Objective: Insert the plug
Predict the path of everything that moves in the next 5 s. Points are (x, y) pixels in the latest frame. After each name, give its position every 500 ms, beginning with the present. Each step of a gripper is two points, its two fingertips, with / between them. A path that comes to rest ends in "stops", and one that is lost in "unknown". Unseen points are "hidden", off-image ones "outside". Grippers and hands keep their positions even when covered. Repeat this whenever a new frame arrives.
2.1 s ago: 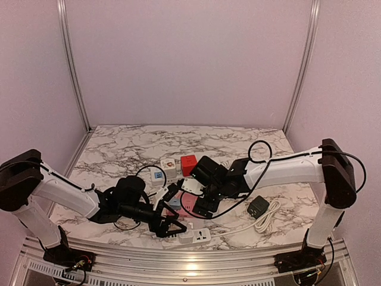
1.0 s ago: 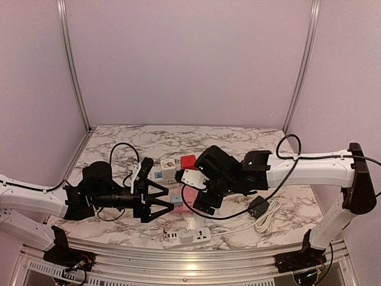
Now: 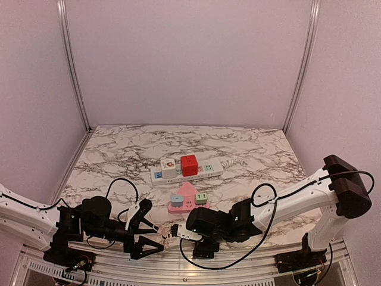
dark green cube adapter: hidden hidden hidden hidden hidden (258, 207) (258, 207) (258, 207) (258, 207) (257, 206) (246, 198)
short white power strip: (187, 238) (187, 238) (187, 238) (186, 238) (186, 236) (186, 225) (185, 220) stops
small white charger: hidden hidden hidden (186, 236) (186, 234) (185, 223) (184, 218) stops
bundled thin pink cable: (166, 235) (166, 242) (168, 242) (169, 241) (170, 240) (169, 226) (167, 219) stops
robot's left gripper: (158, 230)/(163, 249) (154, 221)/(162, 240) (154, 221)/(162, 240) (153, 218)/(160, 238) (152, 219)/(159, 239) (152, 219)/(159, 239) (151, 218)/(159, 238) (152, 220)/(160, 240) (156, 219)/(165, 239) stops
robot's right gripper: (195, 250)/(198, 223) (193, 248)/(197, 222) (193, 248)/(195, 222) (196, 241)/(199, 214) (197, 243)/(199, 216) (196, 228)/(202, 203) (196, 226)/(202, 200) (220, 197)/(239, 179) (244, 193)/(266, 186) (247, 201)/(262, 198) (238, 197)/(253, 193)

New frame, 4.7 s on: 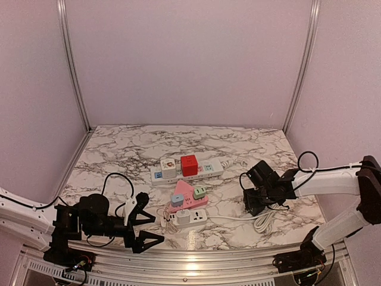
dark green cube adapter: (255, 206) (239, 193) (233, 187) (232, 185) (234, 186) (235, 189) stops
robot's left gripper: (155, 219)/(164, 240) (164, 214)/(174, 233) (190, 208)/(204, 224) (215, 191)/(230, 204) (216, 186)/(228, 191) (223, 190)/(230, 192) (227, 189)/(231, 190) (226, 189)/(230, 190) (225, 192)/(229, 193) (227, 195)/(230, 196) (228, 196)/(228, 196)
robot's right gripper: (246, 200)/(261, 197) (227, 192)/(242, 187) (228, 180)/(244, 178) (225, 173)/(239, 174) (227, 176)/(241, 178) (229, 177)/(243, 179) (227, 184)/(243, 183) (228, 182)/(244, 182) (229, 181)/(244, 181) (228, 183)/(243, 183) (226, 185)/(242, 184)

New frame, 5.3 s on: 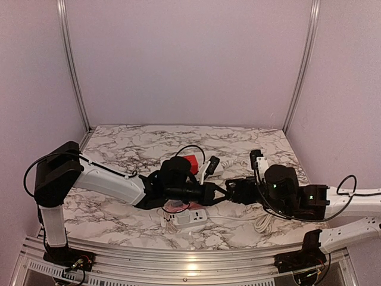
dark green cube adapter: (236, 191) (236, 193) (236, 196) (236, 198) (235, 196) (235, 185) (233, 176) (224, 176) (225, 163) (215, 160) (211, 160)
robot's left gripper: (229, 195)/(229, 195) (223, 200)/(223, 200) (223, 198)/(223, 198) (221, 201)/(221, 201) (220, 197)/(220, 202) (197, 188)/(200, 199) (185, 190)/(190, 201) (185, 190)/(189, 201) (182, 193)/(187, 203) (177, 194)/(182, 204) (174, 192)/(179, 202)
robot's right gripper: (226, 182)/(245, 180) (246, 176)/(262, 172) (235, 198)/(244, 189) (231, 202)/(234, 194) (229, 204)/(230, 197) (232, 180)/(241, 177) (225, 177)/(237, 176) (218, 178)/(230, 177) (218, 165)/(231, 165) (209, 163)/(221, 162) (206, 162)/(217, 160)

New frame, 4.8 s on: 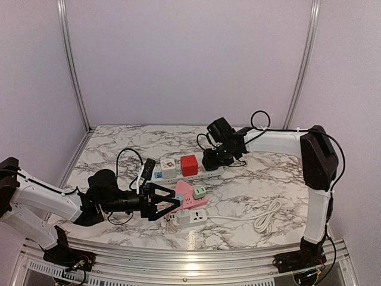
dark green cube adapter: (211, 160) (211, 159) (210, 159) (208, 159) (206, 158) (203, 157) (205, 158) (207, 159) (209, 160) stops
robot's left gripper: (174, 193)/(179, 203) (174, 192)/(179, 202) (174, 193)/(179, 202) (173, 193)/(179, 203) (172, 194)/(178, 204) (171, 194)/(177, 204) (169, 194)/(175, 204) (166, 194)/(172, 205) (164, 192)/(170, 204) (164, 193)/(170, 204) (161, 192)/(168, 203)
robot's right gripper: (206, 164)/(217, 162) (206, 163)/(217, 161) (204, 163)/(216, 161) (204, 163)/(215, 162) (201, 163)/(212, 161) (200, 167)/(211, 164) (202, 166)/(213, 165) (202, 165)/(213, 165) (203, 166)/(215, 167) (204, 175)/(226, 176) (212, 168)/(236, 167)

